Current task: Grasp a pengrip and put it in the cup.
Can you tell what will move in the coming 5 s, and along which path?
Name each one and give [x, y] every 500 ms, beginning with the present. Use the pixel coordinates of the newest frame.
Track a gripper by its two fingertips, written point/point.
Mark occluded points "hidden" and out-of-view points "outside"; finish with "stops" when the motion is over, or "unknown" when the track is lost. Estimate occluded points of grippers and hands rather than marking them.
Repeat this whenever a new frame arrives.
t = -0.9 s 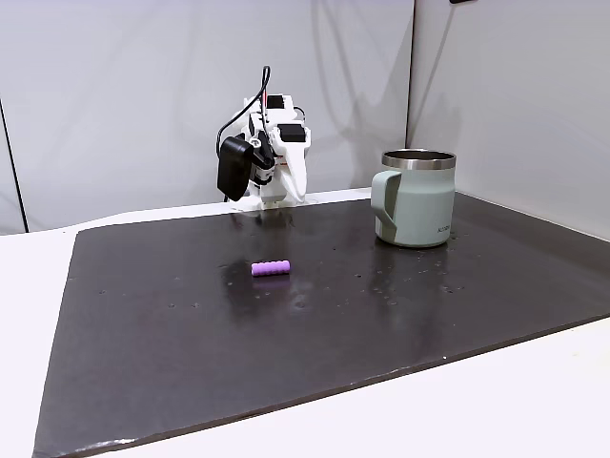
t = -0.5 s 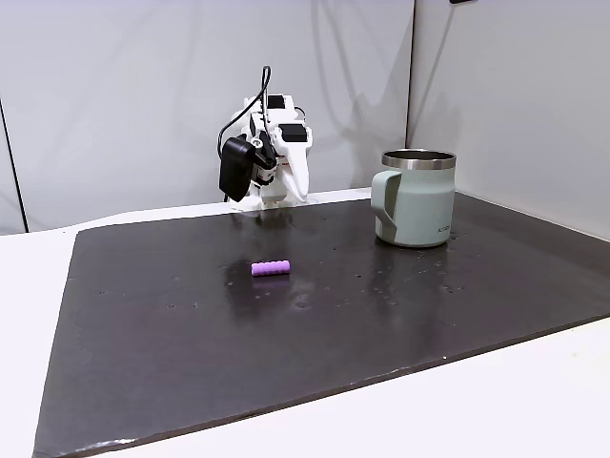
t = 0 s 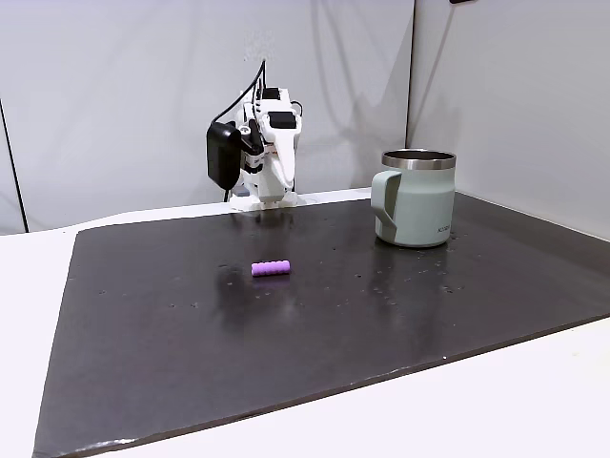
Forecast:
purple pen grip: [271, 268] [271, 268] [271, 268] [271, 268] [271, 264] [276, 244] [280, 225] [293, 185] [343, 96] [398, 95] [415, 110]
white robot gripper: [290, 185]/[287, 187] [261, 165]/[261, 167] [262, 184]/[262, 185] [271, 221]/[270, 219] [266, 257]/[266, 247] [266, 242]/[267, 235] [267, 227]/[267, 222] [277, 191]/[277, 187] [331, 98]/[325, 100] [393, 96]/[386, 99] [411, 113]/[402, 115]

